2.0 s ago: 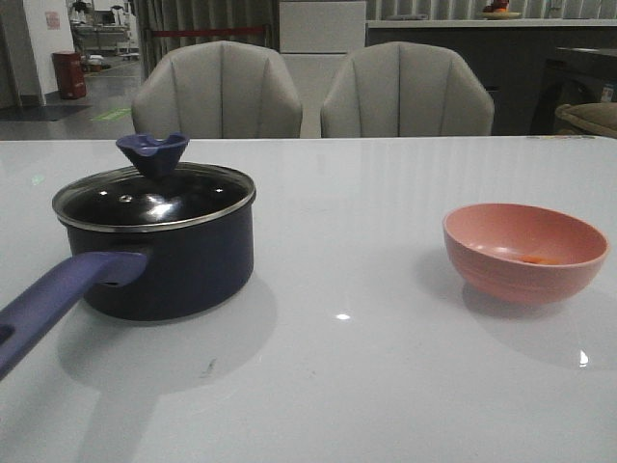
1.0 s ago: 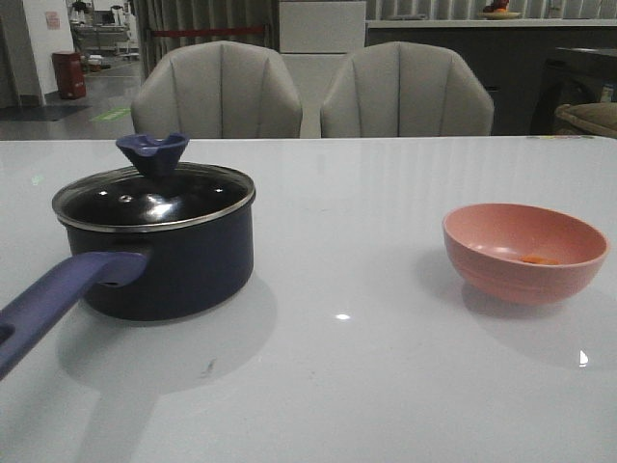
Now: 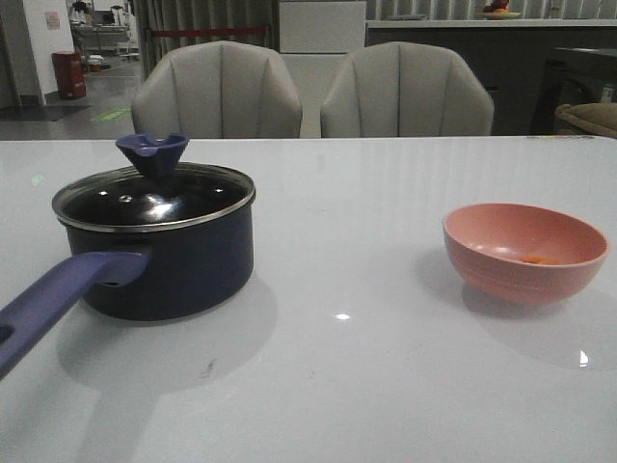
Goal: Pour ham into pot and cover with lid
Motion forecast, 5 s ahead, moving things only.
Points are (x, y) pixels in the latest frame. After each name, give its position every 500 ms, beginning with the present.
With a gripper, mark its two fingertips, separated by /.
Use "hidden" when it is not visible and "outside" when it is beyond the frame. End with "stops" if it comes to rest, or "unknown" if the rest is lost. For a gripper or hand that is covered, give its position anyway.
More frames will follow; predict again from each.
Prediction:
glass lid with blue knob: (154, 190) (154, 190) (154, 190) (154, 190) (154, 190) (154, 190) (154, 190) (154, 190) (153, 188) (119, 151) (2, 115)
left gripper: outside outside outside outside (66, 65)/(165, 70) (115, 116)/(211, 123) (103, 138)/(199, 142) (112, 173)/(196, 176) (110, 170)/(194, 174) (88, 130)/(173, 139) outside

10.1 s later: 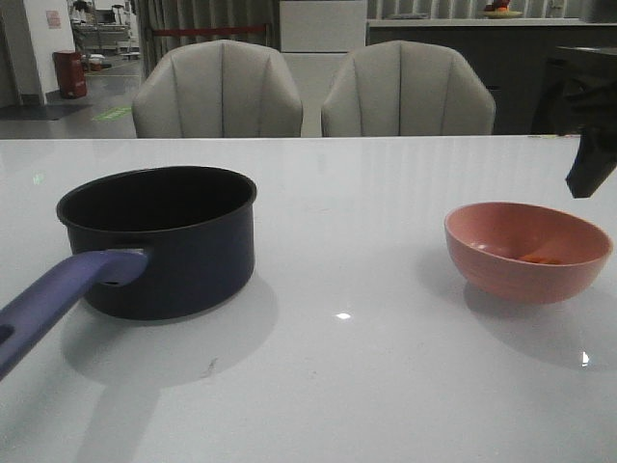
pink bowl: (527, 253) (528, 252) (508, 237) (384, 144) (198, 104) (167, 80) (168, 67) (181, 59) (182, 49) (169, 57) (170, 74)
orange ham slices: (536, 261) (535, 261) (508, 249) (385, 159) (209, 126) (175, 117) (171, 110) (181, 102) (186, 96) (183, 107) (191, 148)
right gripper: (577, 196)/(615, 198) (553, 241)/(602, 237) (553, 235)/(583, 233) (433, 139)/(460, 129) (254, 96)/(283, 81) (221, 70)/(249, 56) (222, 62)/(253, 49) (231, 53)/(263, 42) (234, 41)/(263, 30) (213, 57)/(243, 46) (205, 100)/(234, 87)

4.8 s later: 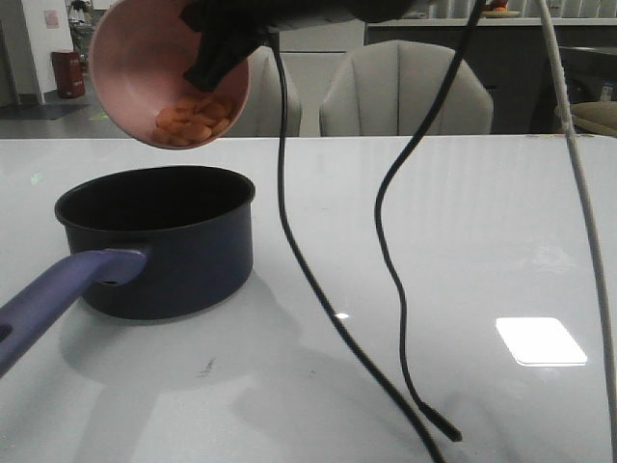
pink bowl: (170, 70) (170, 79) (150, 68) (166, 68) (354, 105) (473, 169) (482, 241) (484, 255) stops
orange ham slices: (193, 121) (189, 182) hidden hidden hidden hidden hidden hidden hidden hidden hidden
right gripper: (196, 85)/(228, 74) (215, 117)/(239, 102) (180, 105)/(211, 95) (217, 49)/(255, 40) (397, 94)/(433, 83) (513, 164)/(548, 150) (523, 230)/(560, 219) (528, 179)/(568, 176) (556, 29)/(601, 25) outside outside

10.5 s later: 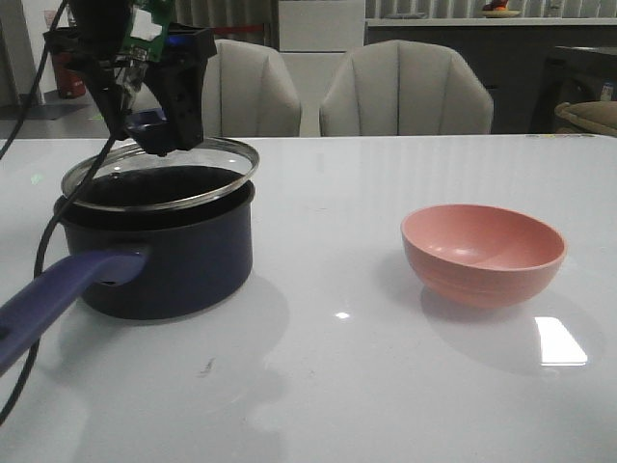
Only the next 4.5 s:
glass lid with blue knob: (160, 168) (158, 179) (158, 179) (153, 172) (154, 185) stops
left gripper: (120, 138)/(189, 149) (121, 150)/(189, 163) (121, 150)/(189, 163) (116, 141)/(184, 154) (115, 152)/(186, 163) (113, 152)/(185, 165) (111, 152)/(184, 167) outside outside outside

